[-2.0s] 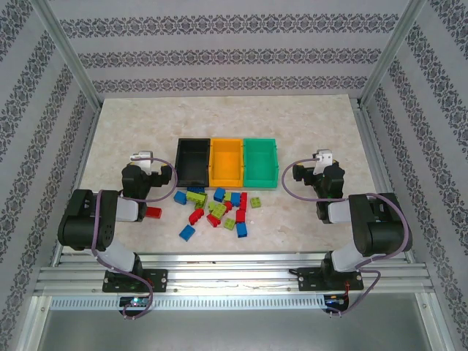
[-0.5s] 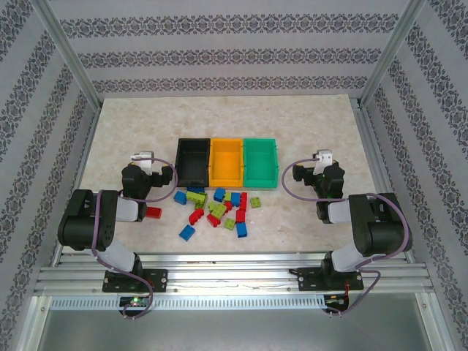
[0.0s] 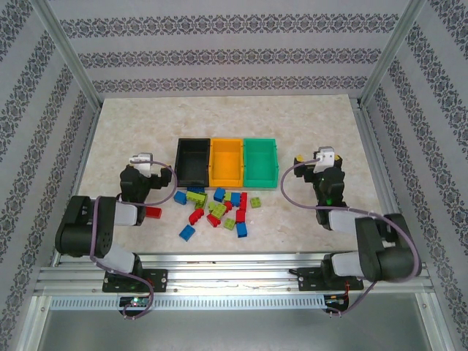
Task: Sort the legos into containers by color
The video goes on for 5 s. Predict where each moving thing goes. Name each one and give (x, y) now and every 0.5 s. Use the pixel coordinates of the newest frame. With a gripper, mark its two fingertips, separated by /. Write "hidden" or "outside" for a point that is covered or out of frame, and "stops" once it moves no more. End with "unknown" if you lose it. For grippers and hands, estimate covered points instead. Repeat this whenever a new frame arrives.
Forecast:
long lime green brick: (196, 197) (196, 197) (196, 197) (196, 197) (196, 197) (196, 197) hidden (192, 205) (177, 204) (150, 201) (124, 199)
robot's left gripper: (141, 163)/(165, 165) (118, 152)/(143, 143) (121, 163)/(143, 152) (138, 176)/(154, 167) (144, 188)/(161, 179) (171, 191)/(185, 189) (182, 198)/(202, 199) (186, 197)/(202, 200) (186, 198)/(202, 200) (186, 203)/(194, 205) (186, 197)/(188, 197)
robot's right gripper: (301, 156)/(327, 155) (283, 147)/(306, 149) (265, 166)/(290, 165) (247, 173)/(265, 169) (238, 172)/(252, 169) (234, 157)/(247, 155) (237, 147)/(252, 144) (244, 166)/(260, 163) stops

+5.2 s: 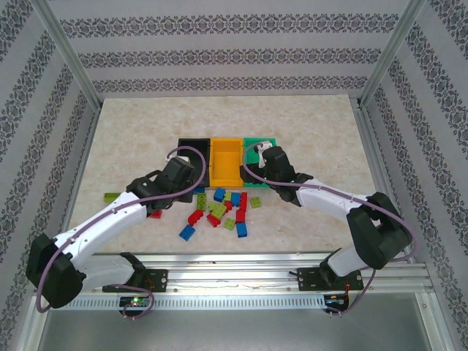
long lime green brick: (113, 197) (73, 192) stops
robot's left gripper: (184, 187)/(184, 187) (170, 186)/(183, 187) (182, 194)/(196, 196) (211, 211)/(226, 217) (213, 208)/(225, 213) (215, 204)/(220, 206) (200, 181)/(205, 182) (193, 167)/(198, 167) (185, 161)/(200, 161) (185, 170)/(199, 171) (196, 202)/(209, 204)

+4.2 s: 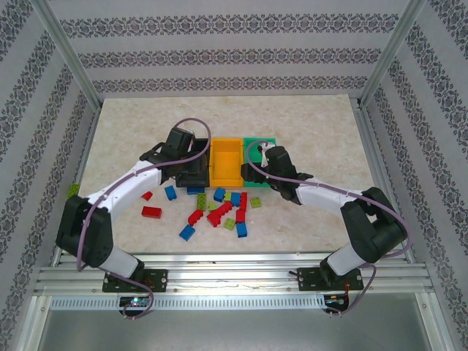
lime green brick: hidden hidden hidden (192, 166) (192, 166) (192, 166) (192, 166) hidden (186, 155) stops
long lime green brick: (201, 202) (201, 202) (201, 202) (201, 202) hidden hidden hidden hidden (195, 156) stops
robot's left gripper: (185, 160)/(200, 160) (187, 183)/(201, 184) (198, 206)/(211, 210) (191, 210)/(206, 214) (195, 202)/(210, 204) (195, 203)/(205, 204) (196, 183)/(202, 184) (184, 161)/(198, 161) (188, 180)/(202, 181) (184, 190)/(197, 193) (164, 183)/(178, 183)
robot's right gripper: (244, 168)/(258, 167) (244, 168)/(258, 168) (244, 169)/(258, 168) (243, 170)/(258, 169) (243, 170)/(258, 169) (243, 170)/(258, 169) (243, 170)/(258, 169) (241, 172)/(256, 171) (232, 208)/(246, 204) (217, 224)/(230, 215) (220, 225)/(232, 216)

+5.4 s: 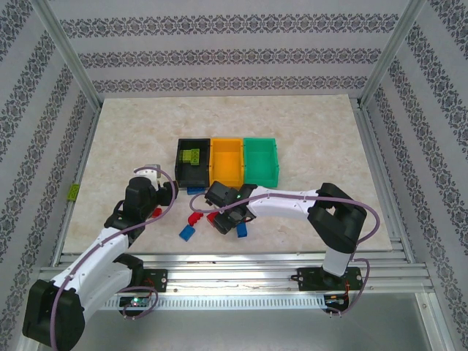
small lime green brick: hidden hidden (255, 203) (255, 203) (255, 203) hidden hidden hidden hidden (197, 168) (197, 168)
robot's right gripper: (223, 225)/(233, 216) (226, 227)/(234, 218) (228, 227)/(234, 220) (199, 178)/(207, 173) (206, 181)/(220, 175) (256, 204)/(271, 201) (250, 201)/(260, 199) (232, 186)/(241, 184) (193, 163)/(206, 158) (224, 194)/(230, 192) (225, 196)/(231, 195)

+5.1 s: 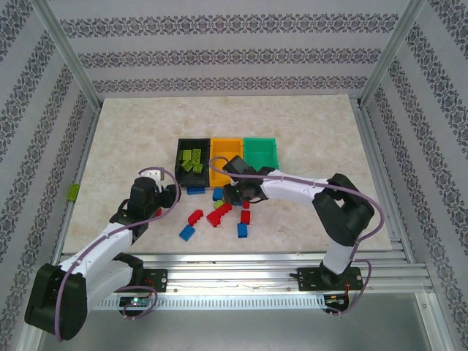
small lime green brick: hidden (227, 196) hidden hidden (228, 197) (228, 197) hidden hidden hidden (191, 170) (190, 174)
blue brick: (237, 199) (254, 201) stops
long red brick: (246, 200) (263, 200) stops
robot's right gripper: (228, 197)/(234, 195) (241, 201)/(249, 199) (227, 197)/(238, 194) (223, 197)/(233, 195) (223, 192)/(230, 190) (190, 162)/(198, 160) (222, 194)/(231, 190) (224, 197)/(231, 193) (220, 188)/(225, 186) (188, 159)/(197, 156) (215, 198)/(225, 193)

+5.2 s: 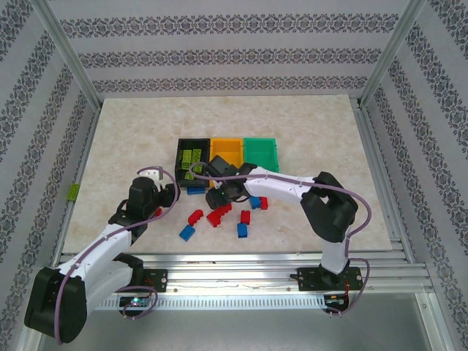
robot's left gripper: (162, 185)/(175, 185) (162, 185)/(175, 185) (161, 185)/(175, 185) (161, 185)/(175, 184) (161, 185)/(175, 184) (160, 190)/(174, 187) (159, 192)/(174, 187) (159, 198)/(175, 194) (162, 198)/(174, 196) (163, 187)/(171, 185) (192, 166)/(199, 165)
robot's right gripper: (213, 202)/(224, 197) (216, 207)/(224, 203) (206, 190)/(214, 186) (187, 161)/(199, 156) (218, 178)/(231, 172) (250, 185)/(264, 180) (257, 195)/(270, 191) (254, 193)/(267, 190) (254, 192)/(267, 190) (255, 190)/(269, 188) (262, 166)/(276, 166)

